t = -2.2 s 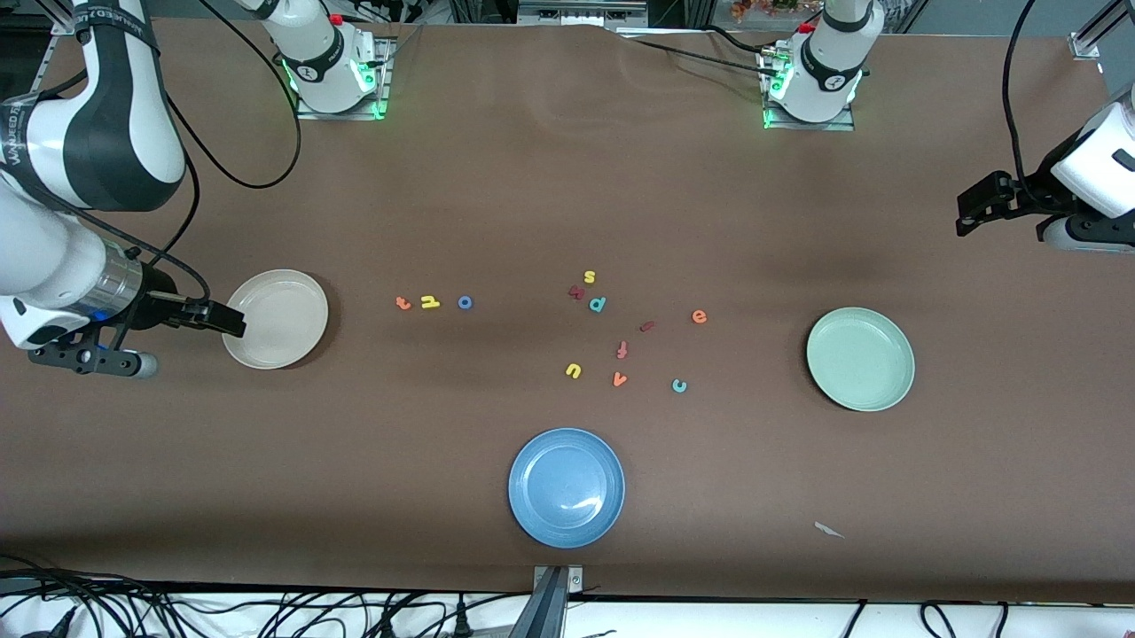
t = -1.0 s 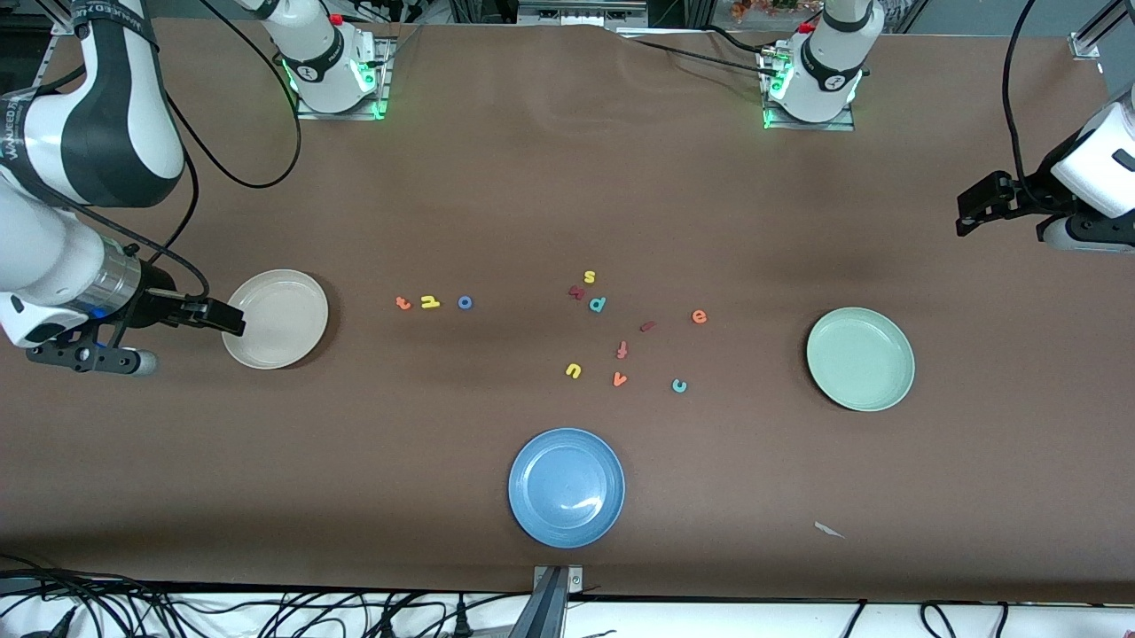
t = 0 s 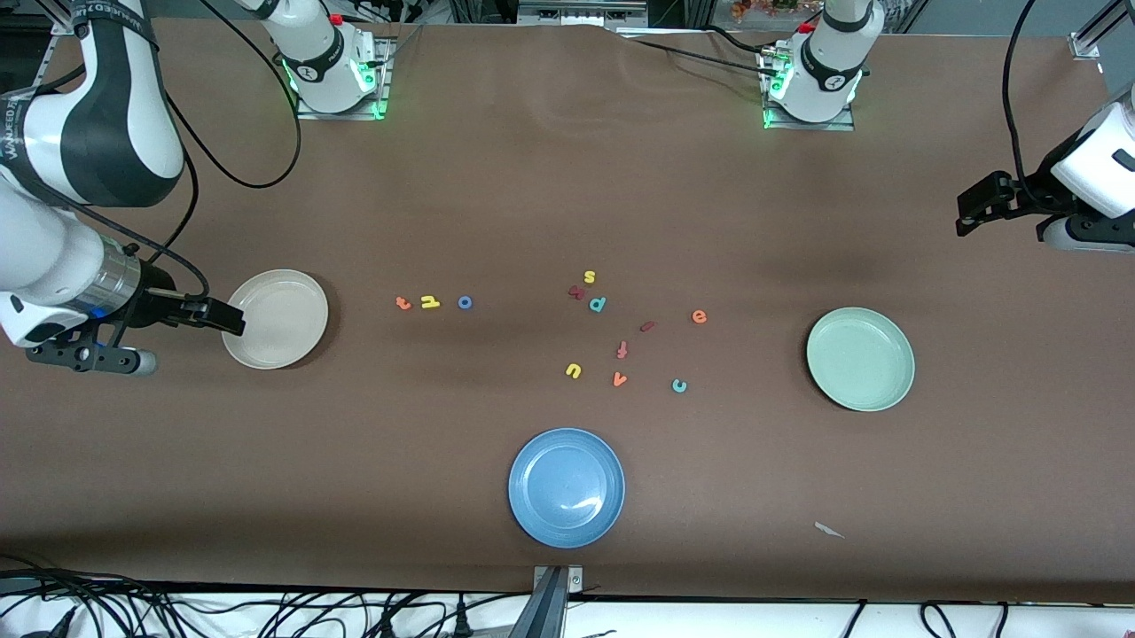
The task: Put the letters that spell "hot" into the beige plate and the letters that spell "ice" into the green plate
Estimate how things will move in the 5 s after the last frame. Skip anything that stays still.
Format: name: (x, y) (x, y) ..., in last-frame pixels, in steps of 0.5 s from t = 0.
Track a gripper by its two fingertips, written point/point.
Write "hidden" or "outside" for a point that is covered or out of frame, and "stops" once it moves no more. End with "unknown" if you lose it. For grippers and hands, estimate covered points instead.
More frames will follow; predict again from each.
robot's left gripper: (961, 229)/(1035, 233) (961, 229)/(1035, 233) (961, 229)/(1035, 233) (961, 229)/(1035, 233) (961, 229)/(1035, 233) (961, 229)/(1035, 233) (961, 229)/(1035, 233) (961, 229)/(1035, 233) (961, 229)/(1035, 233) (940, 237)/(1012, 242) (839, 266)/(904, 272)
robot's right gripper: (181, 322)/(240, 329) (181, 322)/(240, 329) (181, 321)/(240, 329) (181, 321)/(240, 329) (182, 321)/(240, 329) (182, 321)/(241, 328) (184, 313)/(242, 321) (175, 313)/(236, 321) (201, 312)/(262, 313) (304, 305)/(360, 294) (363, 319)/(407, 297)

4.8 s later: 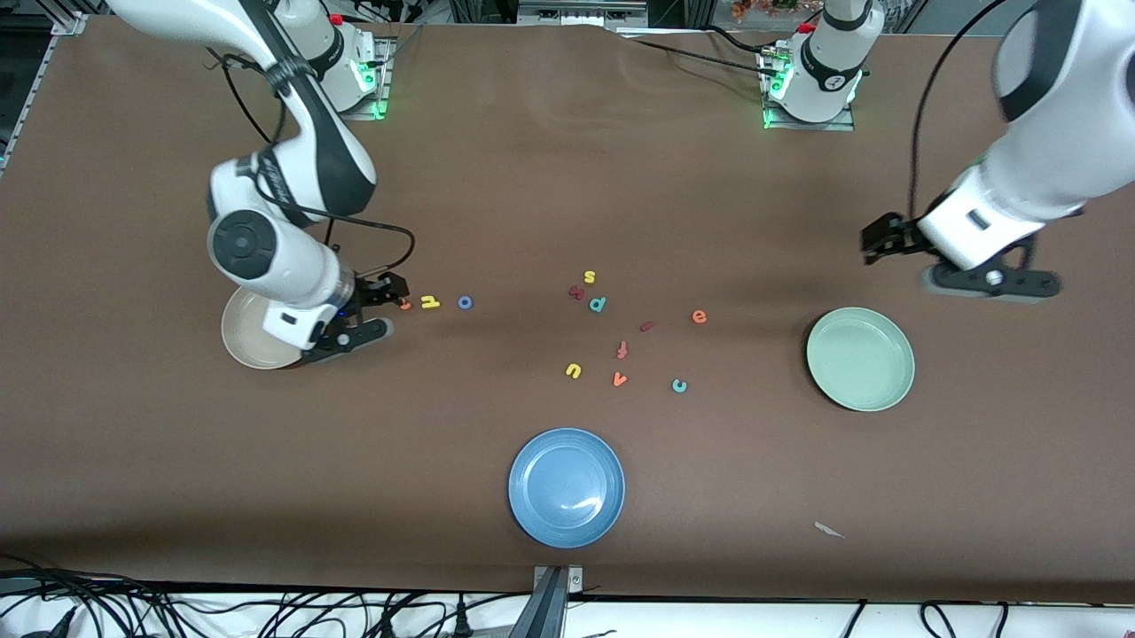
robot's left gripper: (874, 257)/(942, 263) (800, 279)/(860, 283) (715, 298)/(766, 295) (685, 316)/(731, 313) (684, 316)/(727, 314) (685, 315)/(718, 314) (683, 316)/(709, 315) (685, 316)/(701, 316) (686, 316)/(700, 316) (721, 325)/(735, 325) (806, 346)/(821, 348)
robot's right gripper: (347, 319)/(397, 301) (367, 320)/(407, 294) (385, 311)/(406, 297) (391, 310)/(409, 298) (396, 310)/(405, 303) (395, 310)/(403, 305) (299, 316)/(308, 313) (241, 315)/(250, 313) (234, 324)/(265, 319) (277, 325)/(323, 313) (342, 324)/(378, 292)

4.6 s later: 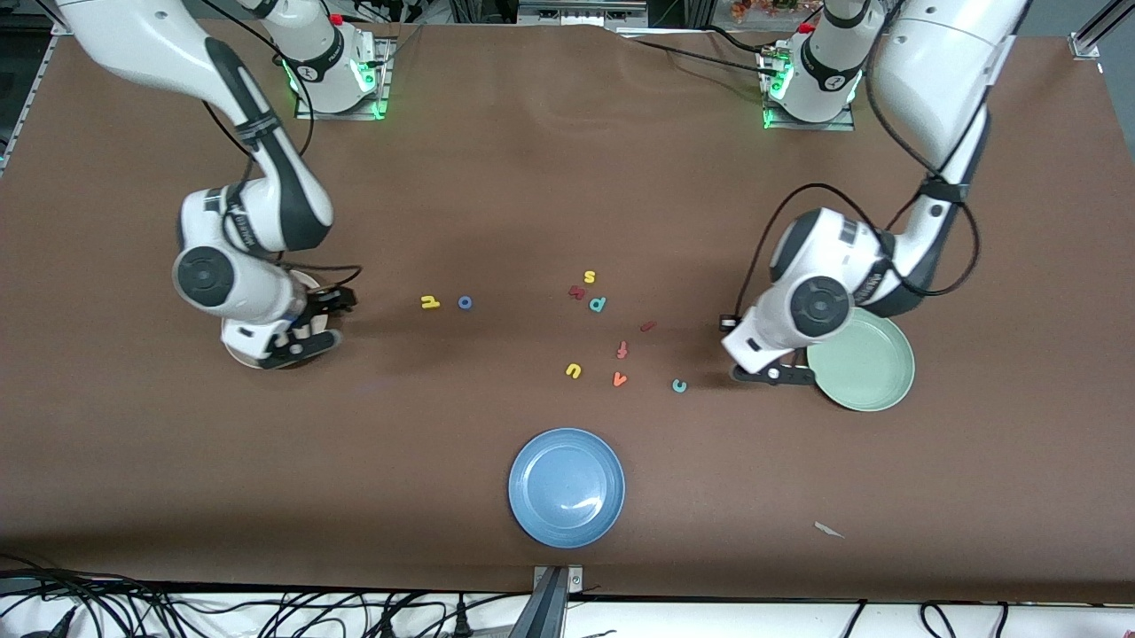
robot's left gripper: (742, 329)/(757, 330) (827, 349)/(842, 352) (845, 357)/(861, 360) (827, 362)/(874, 369) (753, 363)/(802, 358) (688, 370)/(732, 354) (670, 386)/(709, 362) (669, 401)/(703, 372) (664, 397)/(694, 371) (666, 393)/(687, 375) (667, 391)/(683, 377)
robot's right gripper: (303, 324)/(348, 307) (355, 324)/(384, 286) (396, 325)/(408, 281) (422, 321)/(431, 280) (431, 322)/(434, 286) (432, 321)/(434, 291) (434, 313)/(434, 300) (434, 313)/(434, 301) (392, 317)/(394, 304) (285, 322)/(291, 309) (269, 314)/(277, 305)

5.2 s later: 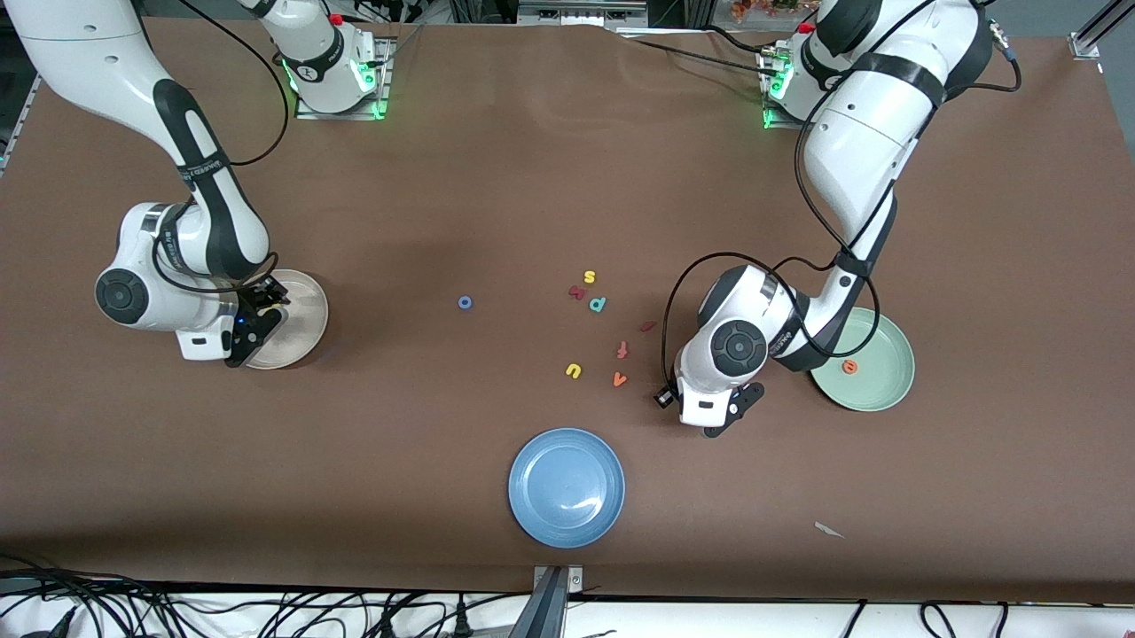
robot's left gripper: (668, 390)/(681, 379) (671, 390)/(681, 381) (702, 382)/(715, 375) (772, 366)/(786, 363) (818, 355)/(833, 355) (838, 352)/(864, 353) (776, 345)/(825, 342) (686, 322)/(732, 314) (651, 308)/(697, 303) (632, 316)/(677, 311) (629, 318)/(670, 313)
robot's right gripper: (269, 320)/(285, 302) (275, 315)/(304, 295) (329, 298)/(371, 295) (394, 288)/(442, 293) (427, 301)/(472, 306) (443, 304)/(487, 307) (447, 304)/(487, 305) (453, 304)/(485, 304) (461, 305)/(480, 305) (461, 304)/(475, 304) (371, 304)/(386, 303)

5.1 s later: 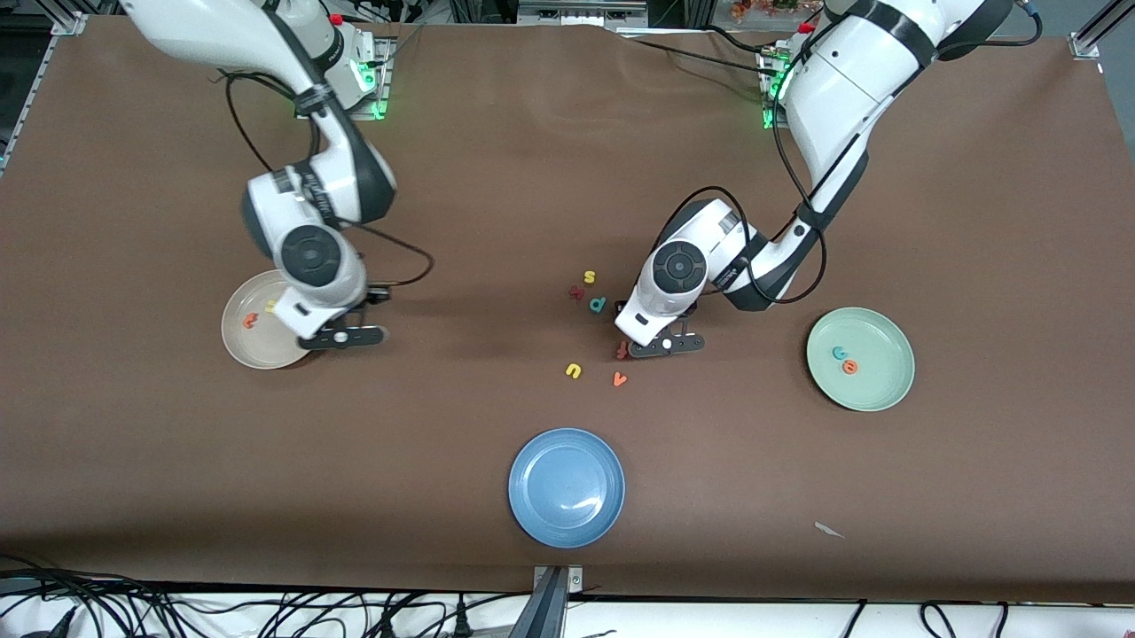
robot's left gripper: (629, 317)/(669, 313) (632, 319)/(663, 315) (630, 320)/(655, 318) (631, 321)/(653, 319) (632, 321)/(652, 319) (634, 322)/(649, 320) (637, 322)/(647, 321) (640, 322)/(644, 321) (645, 326)/(650, 325) (709, 344)/(714, 344) (794, 361)/(800, 361)
robot's right gripper: (345, 303)/(360, 302) (284, 304)/(298, 301) (278, 299)/(291, 296) (277, 302)/(304, 295) (240, 319)/(289, 308) (207, 328)/(262, 317) (197, 317)/(253, 315) (165, 297)/(226, 294) (168, 300)/(227, 302) (161, 287)/(224, 288) (124, 275)/(191, 276)

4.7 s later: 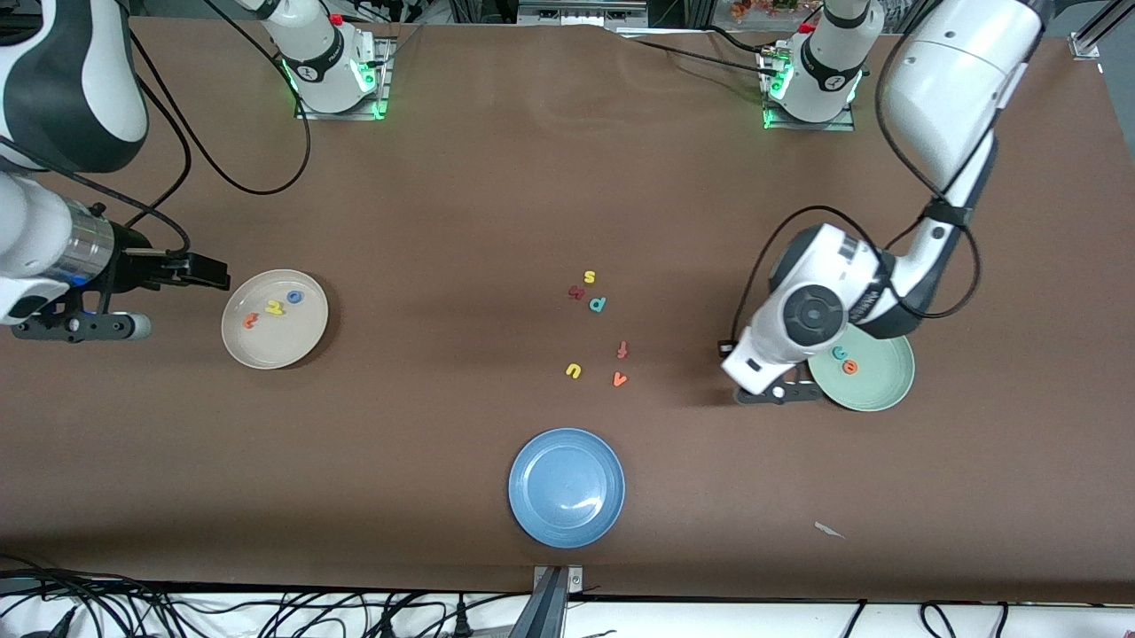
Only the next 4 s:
robot's left gripper: (745, 353)/(751, 353) (838, 361)/(844, 361) (863, 351)/(876, 352) (877, 353)/(927, 352) (917, 348)/(974, 346) (920, 320)/(981, 318) (927, 248)/(994, 249) (956, 209)/(1029, 209) (962, 215)/(1035, 215)
robot's right gripper: (161, 284)/(225, 284) (119, 279)/(186, 282) (151, 299)/(216, 306) (165, 309)/(229, 318) (170, 307)/(232, 321) (155, 306)/(216, 321) (160, 301)/(221, 315) (153, 300)/(214, 314) (140, 300)/(201, 315)

